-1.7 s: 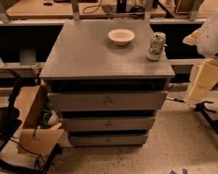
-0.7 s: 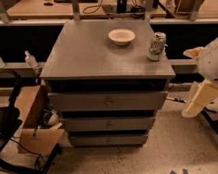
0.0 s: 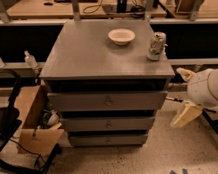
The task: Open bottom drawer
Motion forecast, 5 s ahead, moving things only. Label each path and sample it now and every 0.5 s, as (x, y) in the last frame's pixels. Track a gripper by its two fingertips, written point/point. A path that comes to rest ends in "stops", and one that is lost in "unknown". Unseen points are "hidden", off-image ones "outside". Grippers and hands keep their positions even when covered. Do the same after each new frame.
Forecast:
robot gripper with yellow fingers: (177, 70)/(172, 126) (177, 74)/(171, 128) (177, 79)/(169, 129) (173, 98)/(163, 143) (171, 109)/(158, 149) (169, 117)/(158, 154) (167, 121)/(156, 157) (162, 125)/(152, 159) (154, 129)/(145, 162) (147, 132)/(139, 163) (140, 133)/(134, 162)

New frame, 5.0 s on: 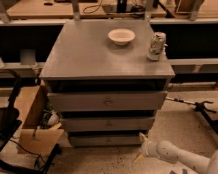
robot gripper with yellow fingers: (140, 133)/(134, 162) (135, 132)/(132, 160) (133, 131)/(130, 159) (131, 131)/(129, 156) (130, 133)/(127, 151) (134, 139)/(133, 144) (134, 141)/(134, 144) (132, 139)/(132, 145) (133, 130)/(129, 150) stops

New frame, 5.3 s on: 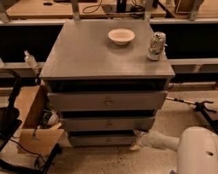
robot gripper with yellow fingers: (134, 130)/(130, 149) (128, 131)/(125, 152) (125, 131)/(123, 150) (131, 134)/(130, 141) (133, 135)/(133, 138) (133, 135)/(133, 137) (133, 135)/(133, 137) (132, 144)/(132, 148) (130, 157)/(130, 161) (131, 152)/(131, 156) (131, 147)/(131, 151)

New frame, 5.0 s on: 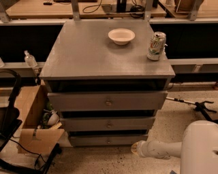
robot gripper with yellow fingers: (131, 147)/(131, 151) (131, 146)/(132, 152) (131, 143)/(132, 156) (133, 133)/(133, 164) (131, 132)/(131, 162) (129, 131)/(128, 156) (128, 131)/(127, 157) (127, 132)/(126, 155) (127, 133)/(125, 150) (126, 134)/(125, 144) (126, 135)/(126, 143)

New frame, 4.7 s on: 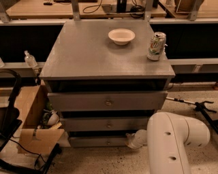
grey drawer with round knob: (108, 140) (108, 140) (108, 141) (108, 141) (108, 142) (108, 143) (108, 145) (108, 146) stops
robot gripper with yellow fingers: (126, 134)/(126, 143) (126, 135)/(126, 143) (126, 135)/(126, 144) (126, 136)/(126, 144) (126, 138)/(126, 145) (126, 139)/(126, 147) (127, 142)/(127, 150) (127, 145)/(127, 152) stops

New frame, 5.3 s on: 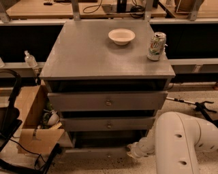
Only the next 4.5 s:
robot gripper with yellow fingers: (127, 146)/(127, 153) (127, 146)/(127, 153) (127, 146)/(127, 153) (128, 146)/(127, 157) (130, 139)/(130, 169) (129, 140)/(129, 166) (128, 145)/(127, 159) (128, 147)/(127, 156) (128, 151)/(128, 159) (128, 152)/(128, 161)

